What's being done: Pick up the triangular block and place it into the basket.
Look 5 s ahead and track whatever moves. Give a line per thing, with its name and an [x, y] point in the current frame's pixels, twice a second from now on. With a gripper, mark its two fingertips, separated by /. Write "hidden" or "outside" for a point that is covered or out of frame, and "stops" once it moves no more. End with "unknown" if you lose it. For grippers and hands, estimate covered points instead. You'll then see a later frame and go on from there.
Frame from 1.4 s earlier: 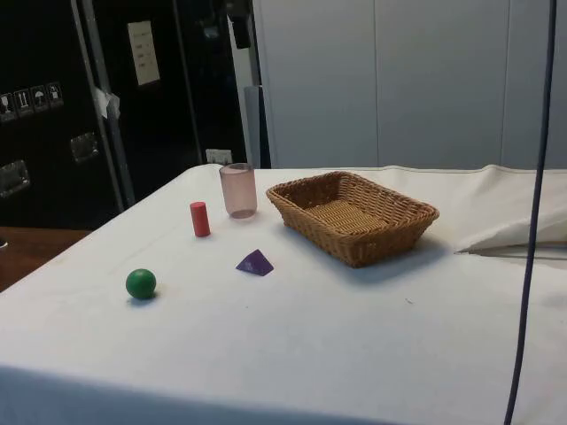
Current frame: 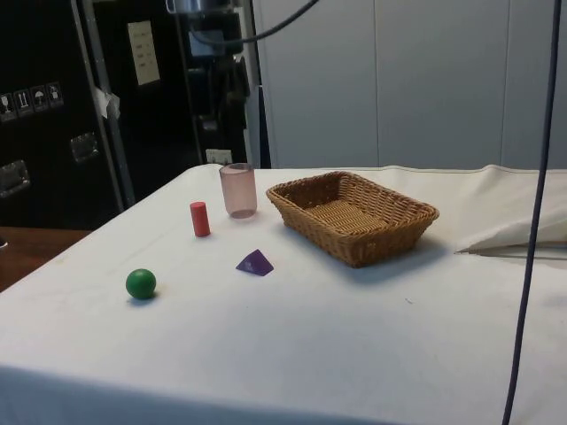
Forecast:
purple triangular block: [255, 263] [255, 263] [255, 263] [255, 263] [255, 263] [255, 263] [255, 263] [255, 263] [255, 262] [253, 251] [248, 234]
black robot gripper: [211, 147]/[238, 128] [210, 172]/[236, 152] [212, 202]/[239, 180] [220, 230]/[248, 205] [228, 250]/[254, 224] [233, 261]/[260, 235] [237, 267]/[264, 240] [238, 270]/[264, 242] [245, 266]/[258, 252] [245, 254]/[254, 243] [240, 236]/[250, 226]

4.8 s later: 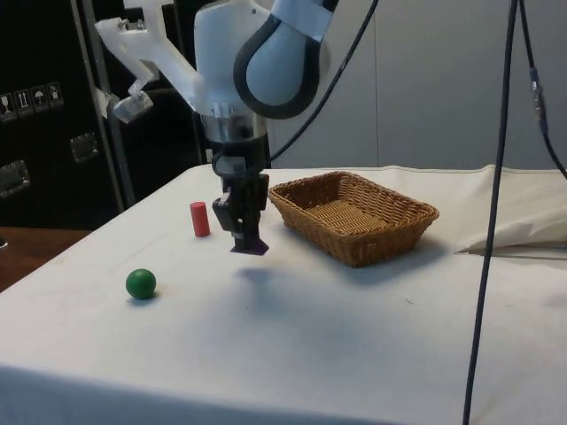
purple triangular block: [251, 243] [249, 218] [264, 205] [287, 198] [308, 187] [327, 186] [339, 198] [345, 206] [350, 206] stops
black robot gripper: [243, 245]/[252, 236] [241, 220]/[251, 210] [257, 208]/[266, 199] [281, 200]/[289, 191] [303, 189]/[310, 180] [323, 187]/[330, 179] [334, 199]/[341, 191] [334, 207]/[345, 194] [330, 209]/[347, 188] [317, 187]/[335, 169] [303, 161]/[322, 147]

